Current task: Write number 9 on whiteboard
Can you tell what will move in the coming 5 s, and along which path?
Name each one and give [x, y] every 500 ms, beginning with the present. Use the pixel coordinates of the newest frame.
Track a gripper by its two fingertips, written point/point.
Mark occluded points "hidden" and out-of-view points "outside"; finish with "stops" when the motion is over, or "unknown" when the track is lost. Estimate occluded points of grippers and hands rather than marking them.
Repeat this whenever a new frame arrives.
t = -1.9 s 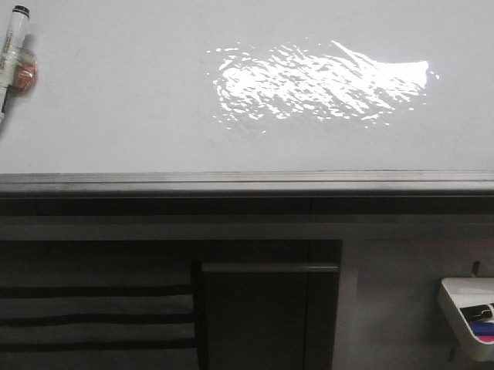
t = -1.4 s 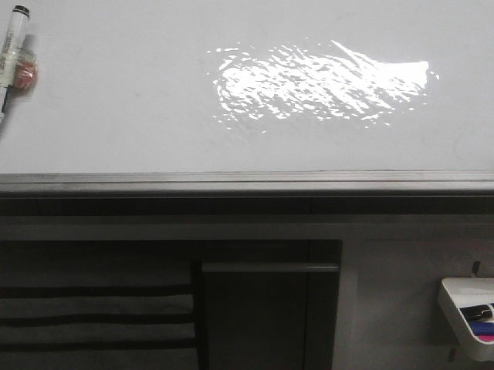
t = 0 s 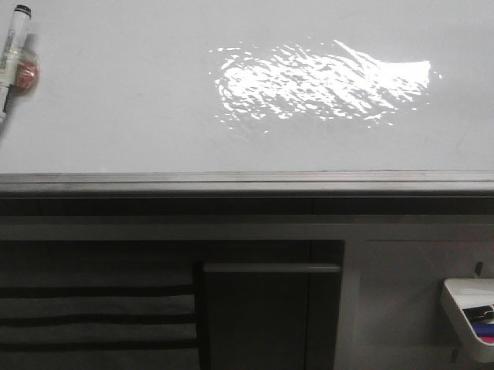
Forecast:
white marker with taped red magnet: [12, 66] [12, 66] [12, 66] [12, 66] [12, 66] [12, 66] [12, 66] [13, 66] [16, 60] [31, 24] [106, 35]
left gripper: outside outside outside outside outside [6, 112]/[6, 74] [29, 111]/[11, 86] [24, 98]/[10, 80] [27, 93]/[12, 74] [31, 59]/[19, 36] [85, 74]/[76, 39]

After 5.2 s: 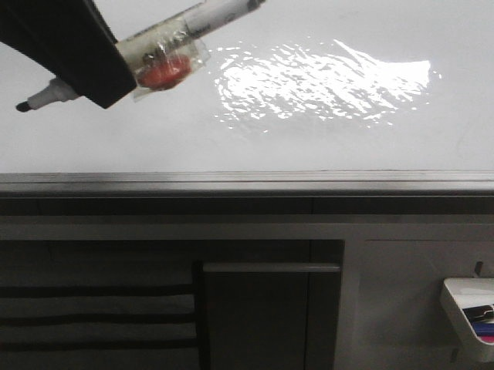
white marker with taped red magnet: [151, 52] [193, 69] [196, 71] [342, 14] [417, 5] [370, 42] [363, 67] [364, 105] [383, 76] [402, 41] [414, 36]
left gripper: [120, 94]/[112, 51] [151, 116]/[148, 62] [150, 119]/[149, 63] outside outside outside outside outside [186, 67]/[178, 17] [241, 76]/[234, 27] [331, 90]/[327, 44]
right gripper: outside [215, 55]/[245, 42] [222, 58]/[252, 44] outside [451, 3]/[472, 8] [380, 35]/[403, 42] [370, 58]/[395, 62] [373, 98]/[398, 102] [409, 66]/[436, 62] [444, 27]/[470, 20] [462, 19]/[488, 15]

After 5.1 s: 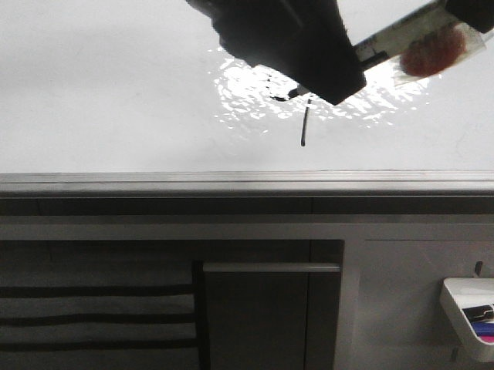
white marker with taped red magnet: [417, 35] [355, 25] [293, 15] [35, 44] [27, 60] [25, 65] stops
left gripper: [350, 92]/[346, 48] [298, 79]/[295, 40] [245, 66]/[244, 32] [12, 83]/[19, 23] [20, 104]/[34, 52] [28, 92]/[29, 39] outside outside outside outside outside

